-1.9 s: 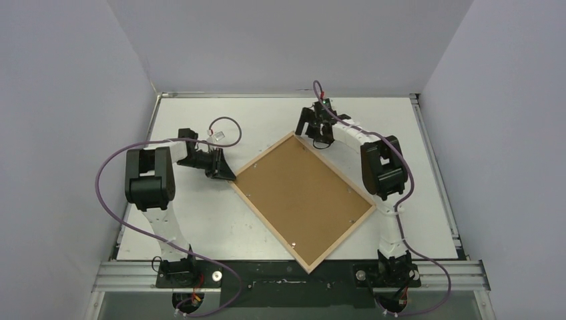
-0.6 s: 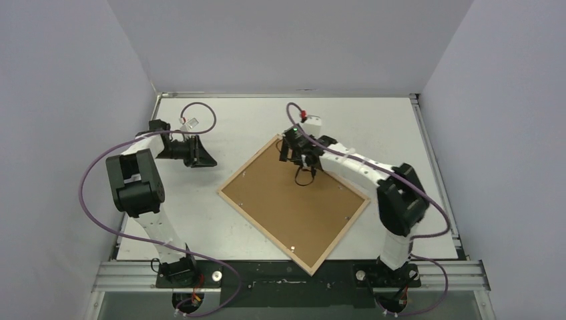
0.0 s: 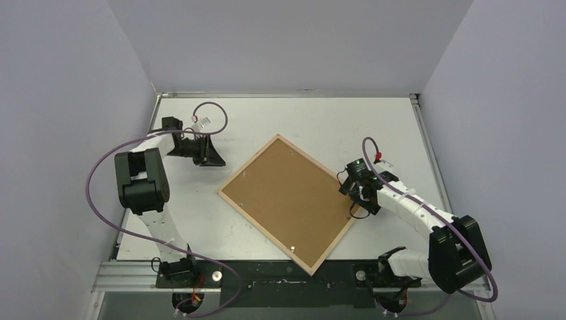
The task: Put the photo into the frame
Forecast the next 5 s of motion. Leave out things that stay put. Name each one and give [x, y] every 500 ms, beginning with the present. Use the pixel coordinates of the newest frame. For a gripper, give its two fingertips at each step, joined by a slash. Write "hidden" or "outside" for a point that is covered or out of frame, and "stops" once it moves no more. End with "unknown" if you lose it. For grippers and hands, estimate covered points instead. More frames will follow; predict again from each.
wooden picture frame: [294, 199] [288, 192] [283, 180] [283, 171] stops
robot's left gripper: [223, 164]/[225, 163] [224, 168]/[226, 167] [221, 174]/[223, 174] [223, 186]/[224, 186] [225, 186]/[225, 186] [224, 180]/[225, 179] stops
robot's right gripper: [347, 194]/[367, 207] [344, 190]/[361, 203] [333, 155]/[349, 166] [321, 125]/[338, 136] [289, 123]/[307, 130] [243, 164]/[249, 165] [233, 164]/[242, 164] [229, 165]/[238, 160] [226, 178]/[235, 173] [224, 182]/[232, 177] [223, 183]/[231, 178]

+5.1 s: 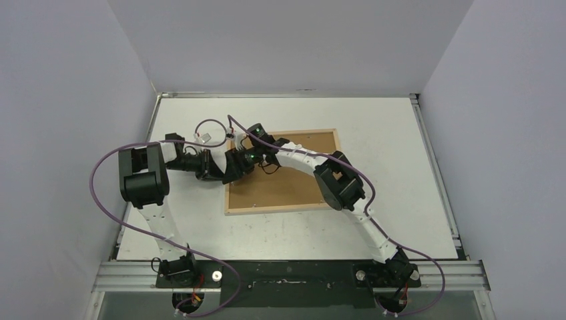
robot's left gripper: [225, 178]/[226, 177] [226, 177]/[227, 176] [226, 176]/[227, 176] [226, 176]/[227, 175] [226, 176]/[227, 175] [226, 176]/[227, 175] [217, 167]/[219, 165] [224, 161]/[228, 159] [227, 169]/[230, 168] [232, 182]/[235, 180] [220, 125]/[230, 125]
robot's right gripper: [224, 184]/[231, 179] [224, 183]/[232, 179] [224, 184]/[232, 180] [222, 186]/[229, 182] [222, 187]/[229, 183] [221, 186]/[229, 182] [235, 160]/[252, 157] [291, 194]/[313, 201] [294, 191]/[313, 201] [308, 170]/[328, 179] [305, 200]/[325, 211]

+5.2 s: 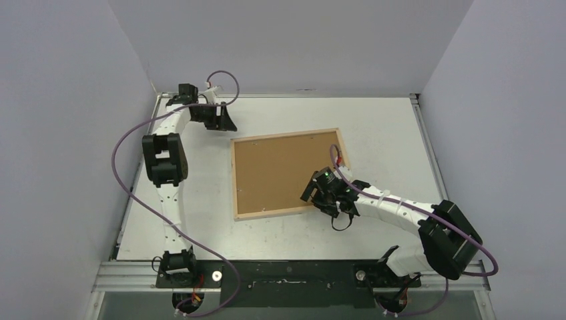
robot's left gripper: [228, 129]/[237, 129] [243, 136]/[247, 136] [233, 169]/[236, 169] [236, 192]/[238, 191] [235, 176]/[237, 174] [239, 177]/[241, 175] stops
robot's right gripper: [303, 198]/[322, 209] [307, 191]/[325, 203] [325, 171]/[343, 183] [320, 139]/[338, 148] [261, 158]/[278, 166] [243, 175]/[259, 182] [236, 175]/[251, 182] [233, 175]/[248, 183] [231, 174]/[245, 181] [234, 175]/[249, 181] [230, 185]/[246, 189]

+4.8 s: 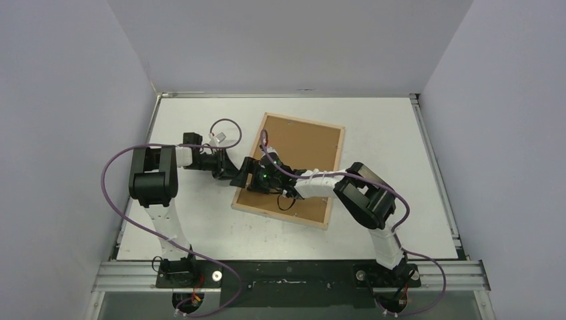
wooden picture frame: [292, 169] [292, 169] [292, 169] [292, 169] [292, 169] [292, 169] [292, 169] [292, 169] [291, 169] [292, 169] [303, 173]
robot's left gripper: [242, 176]/[243, 175] [242, 176]/[243, 175] [242, 176]/[243, 175] [242, 176]/[243, 175] [248, 183]/[249, 182] [244, 177]/[245, 176] [215, 163]/[217, 161] [211, 164]/[214, 162] [208, 165]/[211, 162] stops
robot's right gripper: [231, 183]/[247, 187] [230, 183]/[247, 187] [230, 179]/[247, 182] [232, 178]/[249, 180] [271, 159]/[288, 164] [257, 135]/[276, 138] [246, 153]/[263, 151] [245, 151]/[257, 149] [244, 157]/[252, 154] [234, 153]/[240, 151] [250, 178]/[254, 177]

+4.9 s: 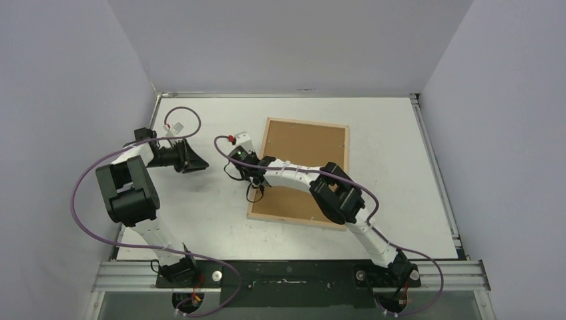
wooden picture frame: [302, 172] [306, 173] [309, 174] [309, 174] [309, 179] [308, 189] [306, 201] stops
robot's left gripper: [206, 166]/[208, 164] [212, 165]/[215, 162] [249, 157]/[253, 154] [262, 154]/[265, 152] [264, 161]/[267, 159] [261, 168]/[265, 166] stops
robot's right gripper: [247, 170]/[251, 168] [248, 191]/[257, 187] [283, 114]/[295, 118] [286, 105]/[300, 109] [290, 113]/[302, 117] [290, 129]/[302, 132] [281, 120]/[295, 125] [264, 152]/[276, 158] [259, 158]/[271, 164] [256, 159]/[267, 166] [255, 161]/[266, 168]

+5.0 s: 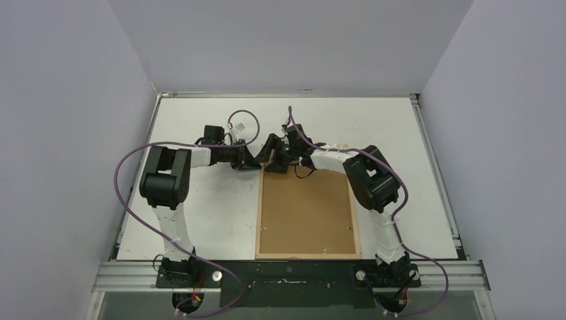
robot's left gripper: [260, 167]/[261, 166] [260, 167]/[261, 166] [259, 167]/[260, 167] [259, 167]/[260, 167] [259, 167]/[260, 167] [259, 168]/[260, 167] [259, 168]/[260, 168] [259, 168]/[260, 168] [246, 167]/[250, 164] [255, 185]/[262, 185] [257, 186]/[264, 186]
robot's right gripper: [255, 161]/[266, 168] [261, 162]/[273, 170] [259, 156]/[270, 162] [260, 161]/[272, 167] [259, 163]/[270, 170] [256, 166]/[267, 172] [253, 163]/[264, 170] [253, 163]/[264, 169] [272, 141]/[290, 149] [341, 172]/[364, 180] [339, 189]/[357, 196]

